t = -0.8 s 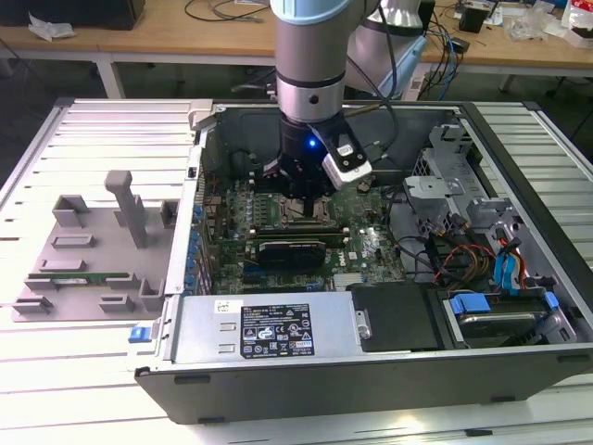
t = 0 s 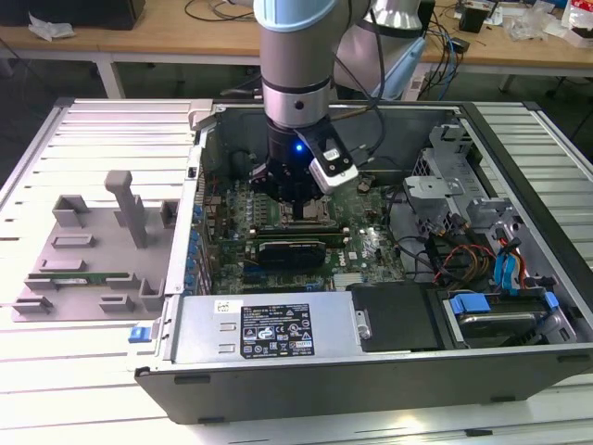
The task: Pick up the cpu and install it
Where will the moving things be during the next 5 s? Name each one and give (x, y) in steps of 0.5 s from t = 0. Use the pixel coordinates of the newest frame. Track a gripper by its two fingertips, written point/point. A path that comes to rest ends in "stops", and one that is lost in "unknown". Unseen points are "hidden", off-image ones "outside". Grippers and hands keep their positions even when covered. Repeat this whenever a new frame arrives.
gripper: (300, 217)/(299, 217) (298, 218)/(298, 218) (297, 221)/(297, 221) (295, 224)/(295, 224) (294, 226)/(294, 226) (294, 226)/(294, 226) (294, 227)/(293, 227) (292, 228)/(291, 228) (288, 228)/(288, 228) stops

